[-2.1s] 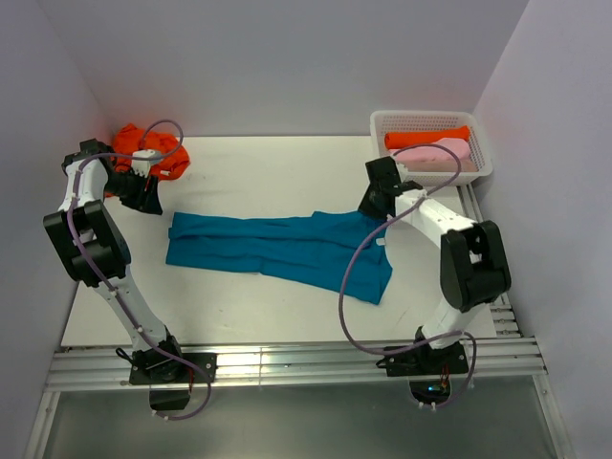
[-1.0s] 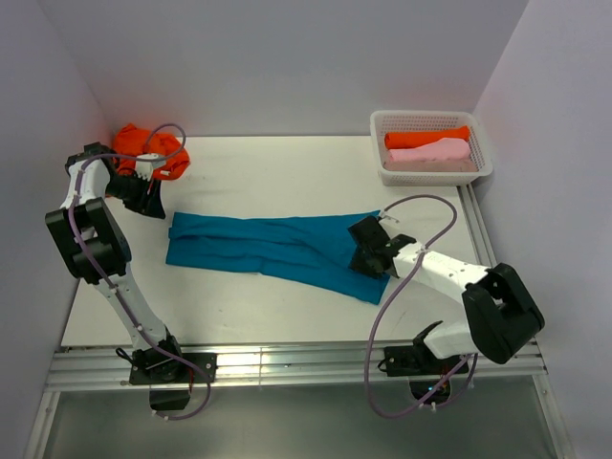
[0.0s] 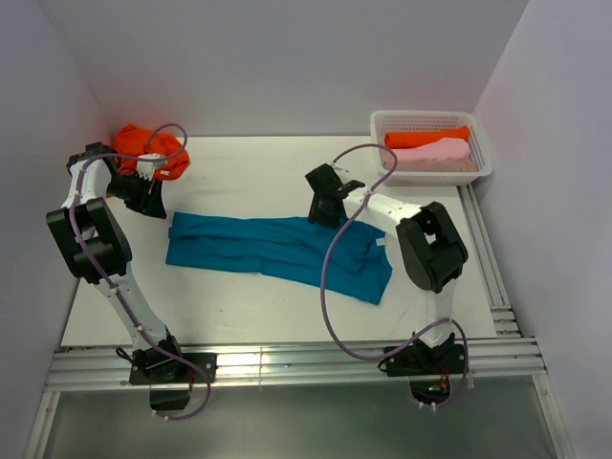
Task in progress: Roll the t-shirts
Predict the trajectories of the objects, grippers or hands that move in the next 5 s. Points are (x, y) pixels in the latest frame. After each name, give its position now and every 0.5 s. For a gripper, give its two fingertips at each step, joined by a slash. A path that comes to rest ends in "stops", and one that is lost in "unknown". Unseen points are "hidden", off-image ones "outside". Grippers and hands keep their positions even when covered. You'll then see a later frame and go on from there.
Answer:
robot's right gripper: (315, 222)/(324, 225) (323, 229)/(323, 229) (317, 240)/(317, 240) (309, 254)/(309, 254) (304, 251)/(311, 252) (309, 257)/(317, 259) (310, 258)/(319, 260) (312, 259)/(312, 259) (309, 253)/(309, 253) (302, 256)/(302, 256) (312, 248)/(323, 251)

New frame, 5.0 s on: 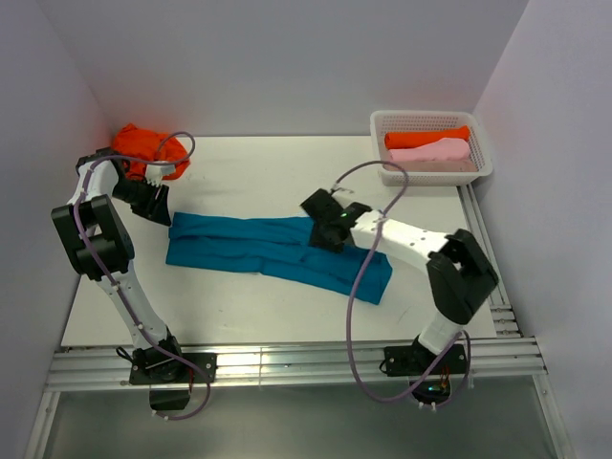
teal t-shirt: (291, 251) (291, 251) (291, 251) (296, 239) (297, 236) (297, 236) (297, 236) (307, 237) (321, 239) (327, 240) (327, 240)
robot's left gripper: (165, 220)/(171, 223) (165, 220)/(172, 223) (164, 218)/(171, 221) (165, 217)/(172, 219) (162, 209)/(172, 211) (165, 246)/(175, 250) (171, 254)/(179, 259) (179, 249)/(182, 251) (179, 239)/(181, 240) (189, 219)/(196, 223) (206, 216)/(212, 219)
robot's right gripper: (317, 244)/(328, 247) (369, 224)/(383, 230) (380, 219)/(383, 221) (380, 195)/(380, 195) (381, 202)/(395, 208) (384, 257)/(399, 267) (381, 271)/(390, 278) (399, 273)/(399, 273) (418, 276)/(418, 276) (412, 265)/(421, 272) (357, 229)/(366, 234)

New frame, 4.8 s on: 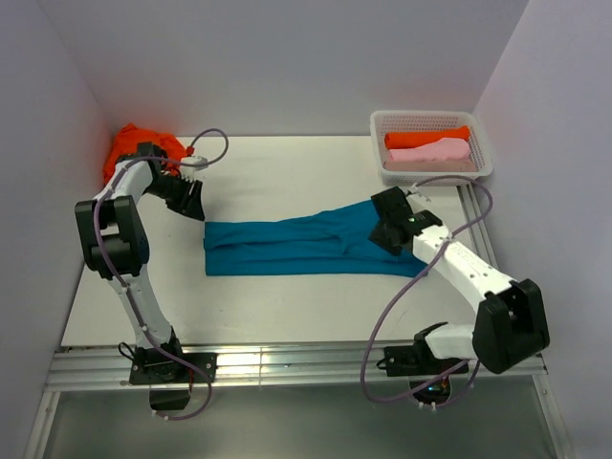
robot's left gripper: (198, 215)/(205, 218) (209, 223)/(212, 224) (210, 225)/(210, 225) (211, 225)/(211, 225) (211, 223)/(211, 223) (210, 220)/(210, 220) (210, 221)/(210, 221) (209, 220)/(212, 221) (209, 220)/(216, 222) (214, 223)/(215, 224) (215, 224)/(215, 224)
robot's right gripper: (376, 240)/(386, 246) (289, 215)/(299, 218) (229, 217)/(238, 218) (215, 226)/(224, 227) (217, 238)/(226, 239) (215, 247)/(224, 247) (218, 249)/(226, 249) (209, 254)/(218, 254) (208, 268)/(219, 268) (202, 270)/(215, 270) (211, 272)/(211, 272)

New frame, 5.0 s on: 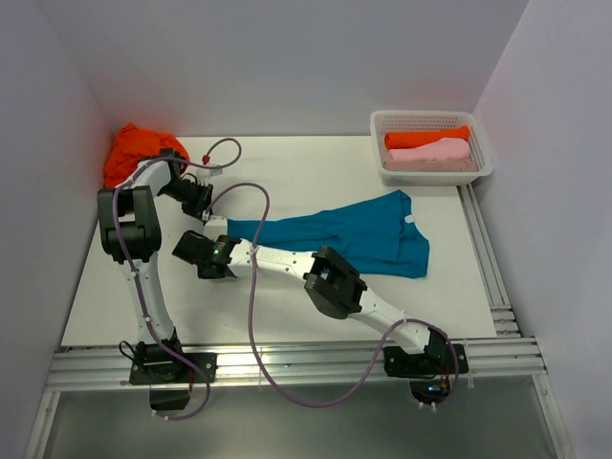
robot's left gripper: (215, 224)/(215, 224) (206, 227)/(206, 227) (213, 221)/(213, 221) (230, 218)/(230, 218) (234, 219)/(237, 221) (234, 218)/(241, 221) (241, 210)/(248, 215) (237, 208)/(247, 213) (210, 211)/(219, 213) (224, 232)/(231, 230) (231, 232)/(233, 232)
robot's right gripper: (211, 273)/(211, 273) (204, 279)/(204, 279) (213, 269)/(213, 269) (234, 275)/(234, 275) (241, 273)/(245, 273) (241, 269)/(249, 270) (231, 257)/(241, 258) (240, 265)/(244, 265) (246, 270)/(248, 270) (241, 271)/(247, 272) (214, 253)/(232, 254)

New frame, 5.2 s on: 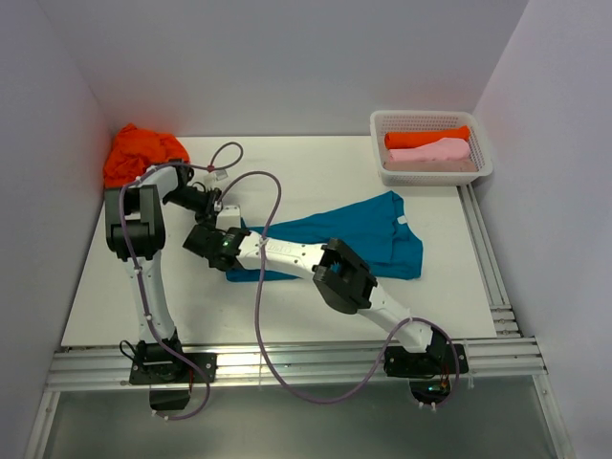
robot's left gripper: (231, 230)/(232, 230) (234, 232)/(234, 232) (232, 232)/(232, 232) (221, 230)/(221, 230) (224, 230)/(224, 230) (225, 228)/(225, 228) (226, 228)/(226, 228) (226, 228)/(226, 228) (227, 228)/(227, 228) (229, 205)/(238, 211) (211, 198)/(219, 201)
robot's right gripper: (223, 257)/(240, 256) (220, 260)/(238, 259) (230, 268)/(233, 268) (222, 269)/(222, 269) (219, 269)/(226, 272) (203, 247)/(216, 250) (215, 250)/(229, 252) (211, 245)/(225, 246) (218, 248)/(223, 249) (222, 247)/(223, 248) (227, 249)/(227, 249)

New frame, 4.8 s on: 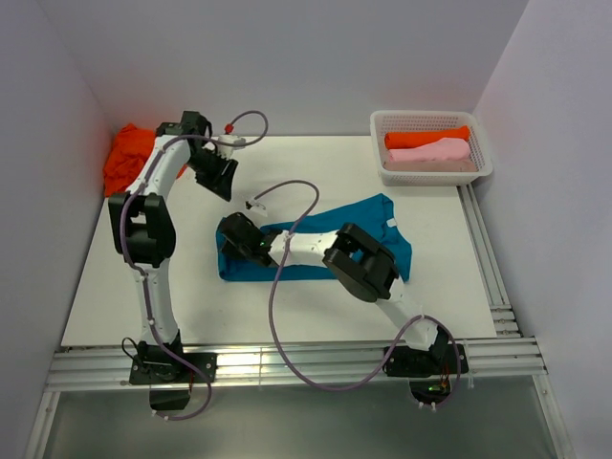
robot's left gripper: (222, 195)/(230, 199) (209, 214)/(216, 214) (220, 240)/(225, 238) (226, 240)/(232, 238) (234, 239)/(234, 239) stops
robot's right gripper: (224, 248)/(224, 248) (231, 252)/(231, 252) (232, 251)/(232, 251) (232, 251)/(232, 251) (230, 246)/(234, 251) (239, 255)/(245, 259) (238, 266)/(238, 266) (240, 266)/(247, 268) (211, 234)/(220, 236) (223, 248)/(233, 249) (225, 252)/(235, 253)

